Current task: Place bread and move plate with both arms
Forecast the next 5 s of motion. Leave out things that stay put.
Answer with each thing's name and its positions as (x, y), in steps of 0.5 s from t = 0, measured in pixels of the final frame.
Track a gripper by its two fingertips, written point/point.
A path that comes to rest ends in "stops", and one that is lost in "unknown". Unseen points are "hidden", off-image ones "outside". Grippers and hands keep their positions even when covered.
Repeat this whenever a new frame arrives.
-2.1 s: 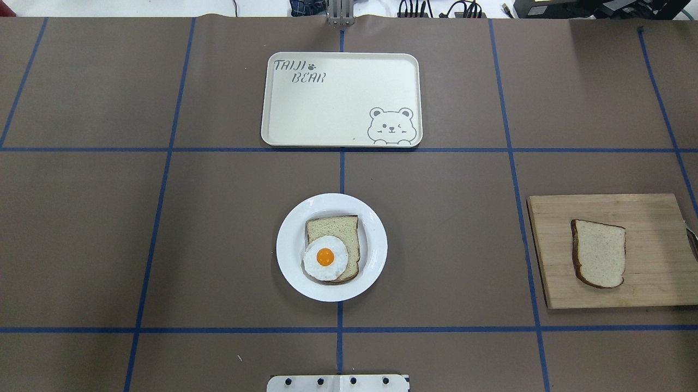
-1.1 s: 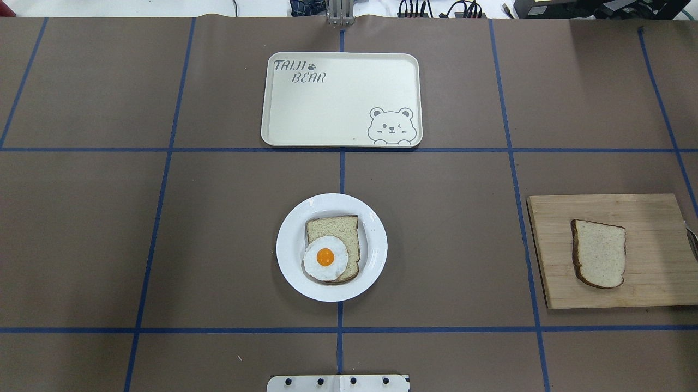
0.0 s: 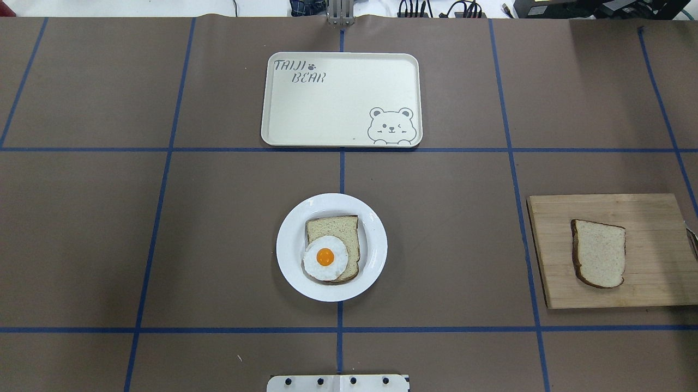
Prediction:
dark-crusted bread slice: (599, 254) (599, 254) (599, 254) (599, 254) (599, 254) (596, 254) (593, 255) (600, 245) (595, 223) (543, 188) (439, 199)
robot's right gripper: outside (690, 184)/outside (632, 207)/(665, 215) (611, 225)/(633, 228) (608, 230)/(629, 233) (610, 230)/(624, 232) (612, 233)/(613, 233) (628, 224)/(630, 224) (631, 201)/(632, 201) (577, 154)/(578, 154) (457, 167)/(458, 167)

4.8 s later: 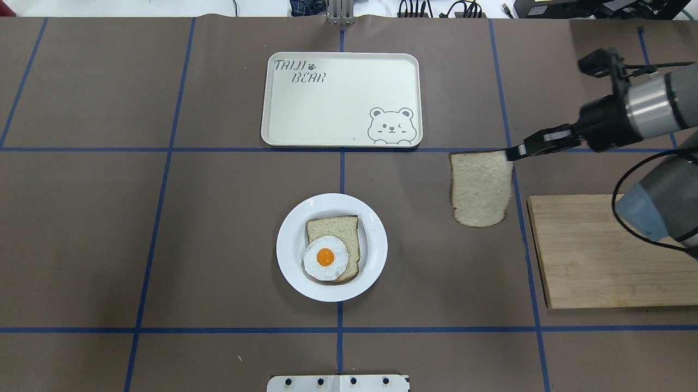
dark-crusted bread slice: (481, 187) (364, 221) (321, 242) (324, 244) stops
robot's left gripper: outside outside outside outside outside outside outside outside outside (31, 131)/(55, 124) (142, 171)/(168, 165)
robot's right gripper: (503, 157)/(504, 157) (388, 192)/(389, 192) (337, 220)/(339, 219) (344, 215)/(346, 215) (353, 214)/(354, 214) (344, 208)/(352, 206) (367, 159)/(398, 157) (463, 113)/(500, 108) (602, 119)/(640, 105) outside outside

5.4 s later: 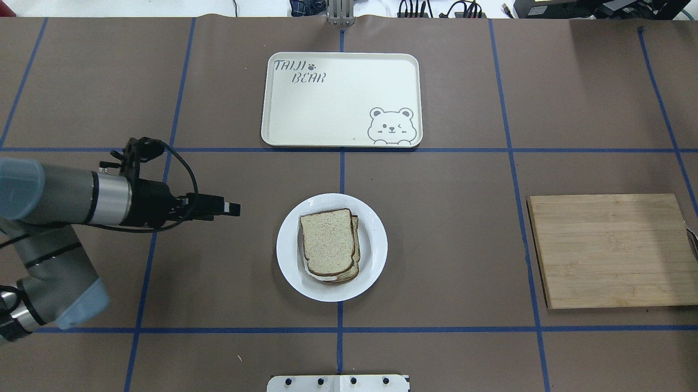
dark-crusted bread slice: (328, 242) (328, 242) (328, 242) (328, 242) (329, 242) (333, 243) (341, 241) (353, 222) (364, 202) (354, 148) (340, 95)
white round plate: (332, 247) (332, 247) (332, 247) (332, 247) (332, 247) (337, 247) (342, 243) (355, 226) (367, 207) (357, 154) (342, 102)
yellowish bread slice: (333, 248) (333, 248) (333, 248) (333, 248) (333, 248) (338, 249) (343, 246) (357, 228) (370, 210) (359, 156) (345, 104)
fried egg: (325, 258) (325, 258) (325, 258) (325, 258) (326, 258) (331, 258) (337, 255) (351, 238) (364, 219) (356, 166) (344, 113)
robot's left gripper: (214, 214)/(238, 209) (264, 238)/(279, 232) (270, 242)/(279, 238) (276, 252)/(285, 249) (285, 261)/(294, 258) (297, 264)/(303, 262) (302, 264)/(304, 263) (316, 260)/(318, 259) (330, 232)/(331, 231) (330, 186)/(330, 184) (322, 131)/(323, 129)

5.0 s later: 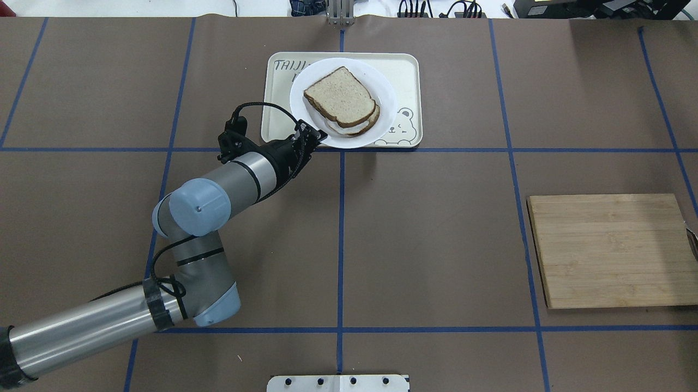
dark-crusted bread slice: (340, 96) (340, 89) (340, 83) stops
white round plate: (342, 102) (342, 96) (341, 89) stops
yellowish bread slice: (345, 105) (344, 98) (343, 90) stops
fried egg: (344, 113) (343, 105) (343, 97) stops
robot's left gripper: (323, 134)/(324, 133) (320, 115)/(321, 113) (328, 114)/(329, 112) (329, 119)/(338, 103) (324, 127)/(347, 99) (288, 143)/(321, 130) (214, 119)/(252, 124) (103, 87)/(141, 106) outside/(21, 107) outside outside

